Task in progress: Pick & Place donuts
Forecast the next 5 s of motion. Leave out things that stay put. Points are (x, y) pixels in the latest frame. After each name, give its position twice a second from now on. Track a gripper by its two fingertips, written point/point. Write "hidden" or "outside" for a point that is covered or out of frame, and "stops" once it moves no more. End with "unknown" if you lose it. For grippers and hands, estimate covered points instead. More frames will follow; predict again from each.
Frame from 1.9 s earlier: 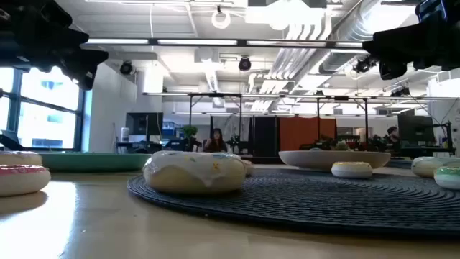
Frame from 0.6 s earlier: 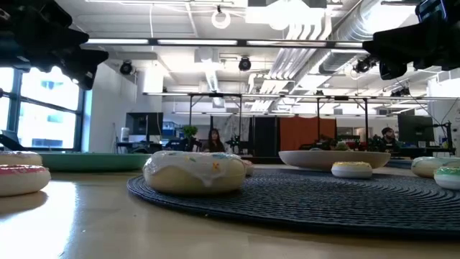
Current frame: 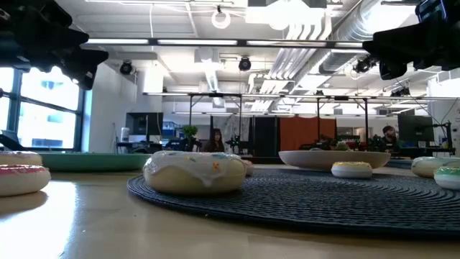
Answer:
large pale blue iced donut: (439, 168) (439, 168) (439, 168) (439, 168) (439, 168) (439, 168) (439, 168) (439, 168) (439, 167) (438, 167) (390, 120)
robot's left gripper: (106, 59)/(88, 43) (106, 59)/(88, 43) (111, 53)/(96, 38) (114, 53)/(101, 34) (106, 28)/(88, 5) (108, 22)/outside (114, 23)/(100, 3) (115, 37)/(108, 26) (128, 57)/(122, 50) (132, 52)/(127, 45) (133, 52)/(128, 44)
robot's right gripper: (374, 38)/(364, 45) (374, 38)/(364, 45) (374, 38)/(364, 45) (383, 31)/(370, 38) (369, 41)/(360, 47) (361, 22)/(356, 29) (409, 88)/(403, 93) (447, 128)/(439, 128) outside/(452, 166) (451, 173)/(449, 172) (383, 113)/(383, 113)

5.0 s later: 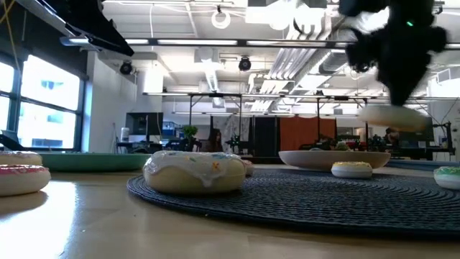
large pale blue iced donut: (393, 118) (344, 147) (352, 153) hidden hidden hidden hidden hidden hidden hidden hidden
large white sprinkled donut: (195, 173) (195, 173) (195, 173) (195, 173) (195, 173) (195, 173) (196, 174) (195, 160) (298, 114) (310, 147) (318, 149)
white plate: (334, 160) (334, 160) (340, 160) (341, 160) (341, 160) (341, 160) (341, 160) (341, 160) (341, 160) (341, 160) (349, 161)
robot's left gripper: (133, 52)/(127, 45) (136, 49)/(131, 40) (136, 49)/(130, 40) (133, 52)/(128, 44) (129, 61)/(123, 54) (129, 59)/(124, 51) (127, 58)/(119, 48) stops
robot's right gripper: (393, 117)/(393, 117) (352, 147)/(352, 147) (355, 155)/(352, 152) (339, 133)/(337, 130) (246, 76)/(242, 81) (203, 127)/(197, 131) (202, 172)/(197, 173) (198, 124)/(197, 125) (297, 98)/(297, 98) (308, 131)/(308, 131) (311, 135)/(312, 135)

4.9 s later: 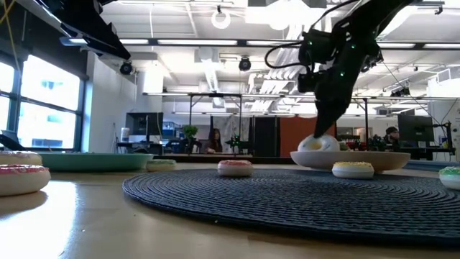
large pale pink iced donut: (7, 164) (7, 164) (7, 164) (4, 164) (2, 164) (2, 164) (21, 127) (124, 75) (156, 60) (166, 55) (177, 28)
robot's left gripper: (129, 56)/(122, 46) (127, 57)/(119, 47) (72, 120)/(57, 112) (22, 155)/outside (24, 144)/outside (18, 165)/outside (24, 132)/(21, 130) (155, 61)/(155, 61) (181, 59)/(181, 59) (178, 62)/(178, 62) (191, 36)/(191, 36)
robot's right gripper: (315, 138)/(315, 138) (305, 115)/(305, 116) (263, 62)/(261, 66) (260, 56)/(258, 60) (255, 51)/(253, 55) (254, 47)/(251, 51) (242, 17)/(237, 17) (218, 46)/(209, 35) (209, 32)/(201, 20) (210, 28)/(198, 14) (198, 22)/outside

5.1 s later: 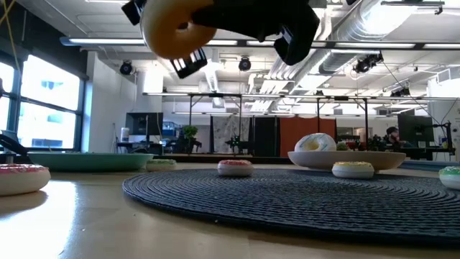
large pale pink iced donut: (180, 22) (188, 22) (218, 58) (299, 98) (325, 125) (332, 136) (324, 144) (321, 148) stops
robot's left gripper: (192, 39)/(192, 39) (196, 39)/(195, 36) (205, 68)/(200, 53) (205, 76)/(201, 64) (206, 78)/(202, 67) (208, 82)/(204, 72) (206, 82)/(202, 71) (206, 79)/(201, 69) (157, 32)/(150, 20) (149, 22)/(143, 12) (152, 21)/(147, 11)
robot's right gripper: (195, 16)/outside (201, 30)/(192, 16) (219, 72)/(217, 69) (309, 91)/(309, 89) (332, 119)/(331, 117) (338, 136)/(331, 130) (339, 127)/(324, 114) (330, 103)/(319, 95) (356, 111)/(336, 109) (379, 163)/(355, 157) (375, 178)/(362, 173)

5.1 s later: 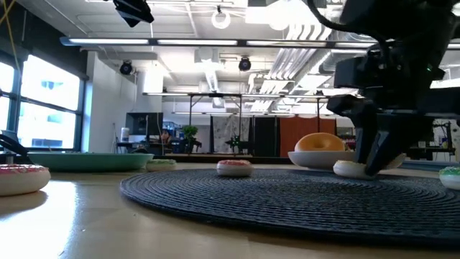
small yellow iced donut: (354, 170) (263, 109) (165, 91) (132, 126) hidden hidden hidden hidden hidden hidden hidden
small pale green iced donut: (161, 165) (161, 165) (161, 165) (161, 165) (161, 165) (161, 165) (161, 165) (161, 165) (161, 167) (147, 99) (129, 127)
robot's left gripper: (152, 21)/(147, 11) (155, 19)/(149, 9) (152, 22)/(145, 14) (142, 30)/(136, 22) (126, 41)/(121, 32) (132, 58)/(128, 50) (163, 126)/(158, 125) (163, 162)/(158, 165) (163, 168)/(163, 168) (151, 95)/(151, 94) (133, 120)/(132, 120)
robot's right gripper: (370, 174)/(362, 171) (251, 81)/(251, 81) (149, 90)/(149, 91) (129, 130)/(131, 130) (134, 128)/(142, 126) (225, 56)/(228, 55) (263, 25)/(266, 27) (262, 33)/(265, 34) (267, 51)/(268, 52) (257, 68)/(255, 73) (244, 101)/(245, 105)

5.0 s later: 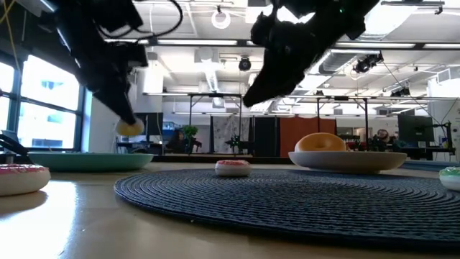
small pale green iced donut: (129, 127) (131, 149) (132, 153) (132, 153) (132, 153) (132, 153) (132, 153) (133, 153) stops
small pink sprinkled donut: (13, 180) (13, 180) (13, 180) (13, 179) (12, 177) (30, 165) (69, 113) (76, 116) (75, 134) (74, 152) (77, 155)
robot's left gripper: (133, 120)/(132, 120) (126, 138)/(124, 138) (142, 113)/(139, 109) (79, 118)/(61, 108) (40, 175)/(17, 171) (47, 164)/(46, 163) (84, 97)/(83, 98) (78, 116)/(78, 116) (59, 156)/(60, 157) (68, 154)/(68, 155) (78, 152)/(77, 152)
robot's right gripper: (244, 101)/(245, 105) (237, 138)/(238, 140) (233, 144)/(234, 147) (232, 142)/(233, 145) (232, 142)/(233, 145) (231, 141)/(232, 145) (231, 149)/(234, 152) (236, 159)/(238, 161) (235, 159)/(237, 160) stops

